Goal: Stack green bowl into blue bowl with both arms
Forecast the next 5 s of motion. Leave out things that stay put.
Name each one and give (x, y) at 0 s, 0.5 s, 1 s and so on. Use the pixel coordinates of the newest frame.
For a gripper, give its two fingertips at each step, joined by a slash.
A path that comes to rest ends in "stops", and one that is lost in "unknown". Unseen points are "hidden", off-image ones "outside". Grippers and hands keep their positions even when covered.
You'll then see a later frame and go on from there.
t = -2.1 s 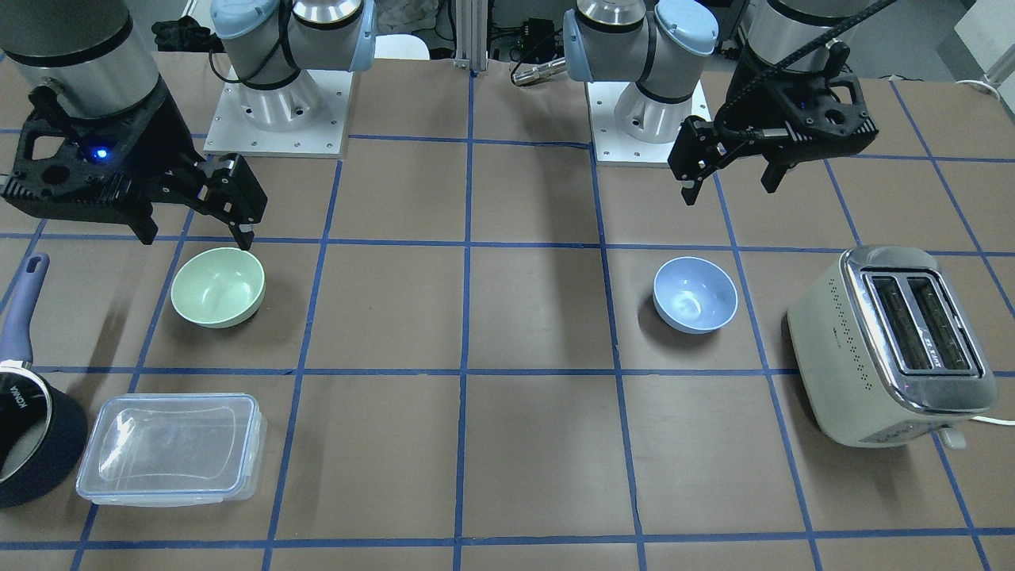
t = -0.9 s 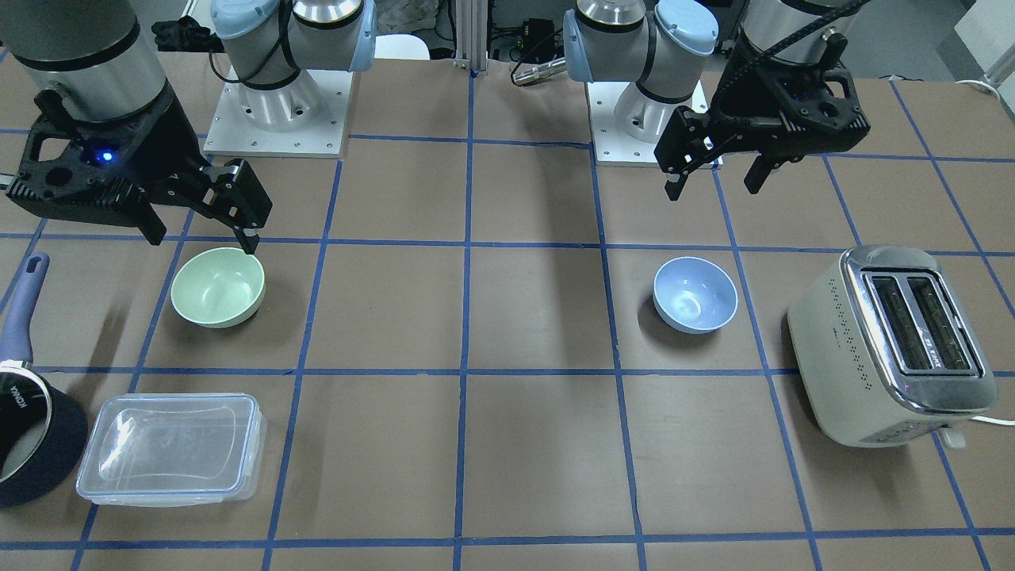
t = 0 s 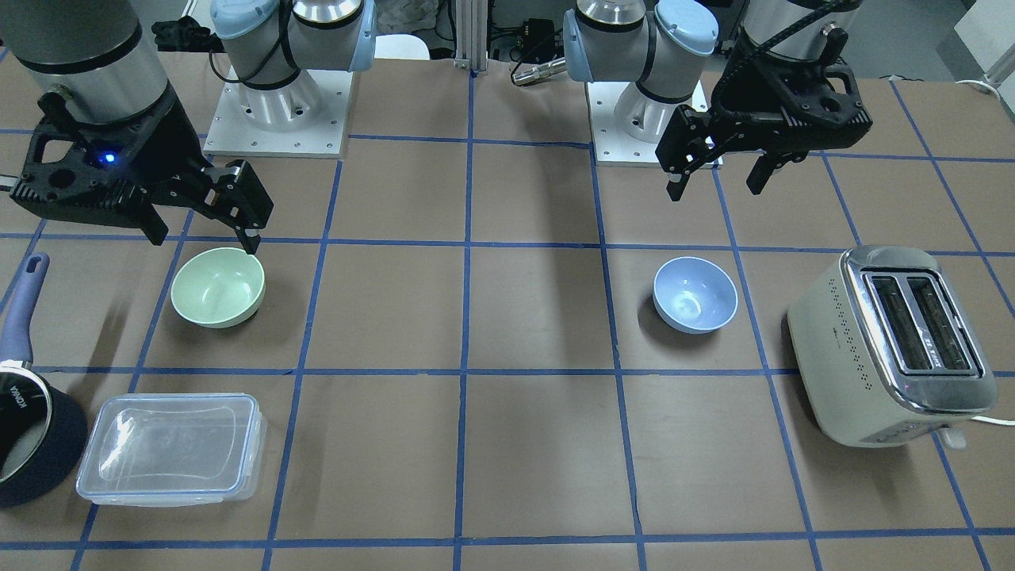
blue bowl: (695, 295) (695, 295) (695, 295) (695, 295) (695, 295) (695, 295) (690, 298) (678, 307) (666, 315) (612, 326) (539, 340)
robot's left gripper: (749, 191)/(676, 197) (751, 193)/(678, 199) (815, 208)/(743, 210) (806, 249)/(746, 253) (779, 274)/(727, 280) (751, 284)/(703, 290) (743, 290)/(702, 295) (730, 296)/(711, 298) (714, 302)/(712, 302) (650, 322)/(647, 322) (552, 325)/(549, 325)

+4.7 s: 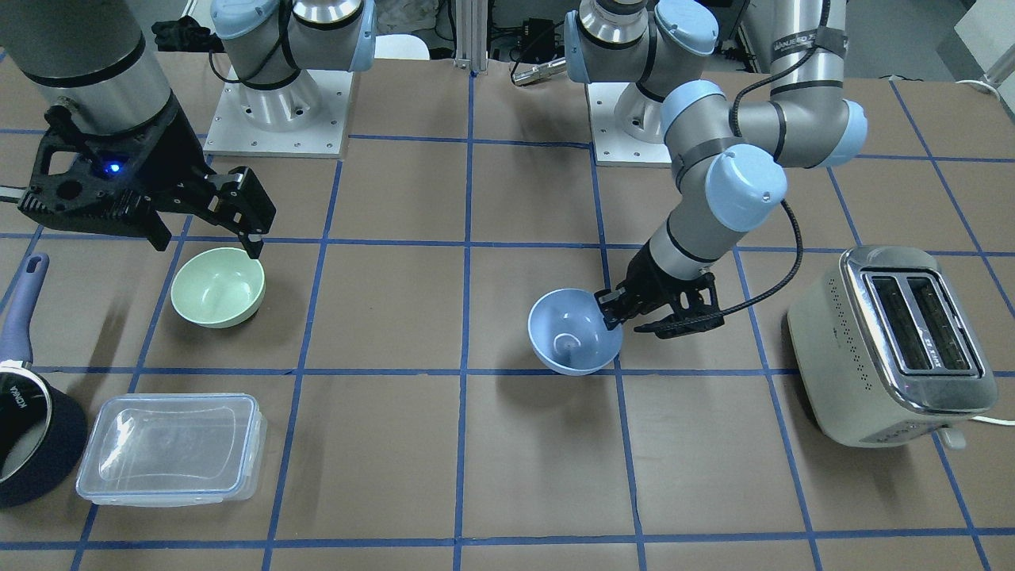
blue bowl: (574, 332) (516, 345) (471, 356) stops
green bowl: (217, 287) (217, 287) (217, 287) (217, 287) (217, 287) (217, 287) (220, 289) (244, 304) (268, 319) (300, 333) (366, 341)
robot's left gripper: (610, 324)/(607, 324) (531, 332)/(528, 332) (505, 343)/(500, 344) (575, 346)/(532, 354) (723, 292)/(660, 292) (790, 197)/(719, 204) (749, 210)/(674, 219) stops
robot's right gripper: (255, 253)/(170, 245) (254, 254)/(169, 246) (235, 261)/(146, 254) (233, 289)/(149, 283) (267, 280)/(204, 279) (292, 273)/(237, 276) (276, 279)/(245, 280) (261, 284)/(258, 284) (285, 298)/(282, 299) (370, 339)/(367, 339) (486, 368)/(483, 367)

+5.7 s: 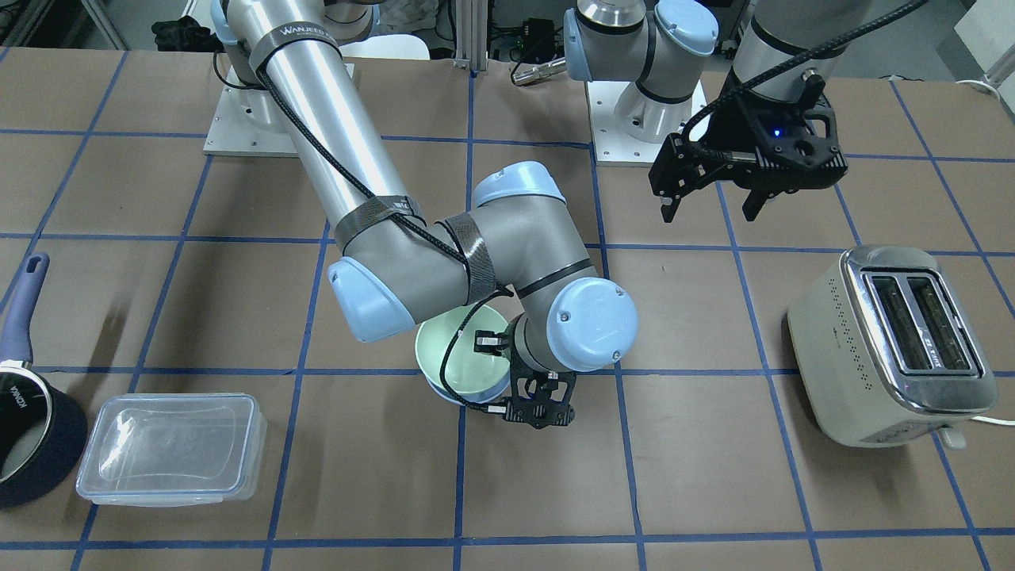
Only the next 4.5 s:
robot's right gripper: (508, 351)/(505, 350) (516, 355)/(500, 354) (531, 352)/(483, 347) (502, 301)/(434, 295) (410, 212)/(335, 210) (313, 184)/(239, 185) (281, 180)/(197, 184) (279, 187)/(192, 194) stops

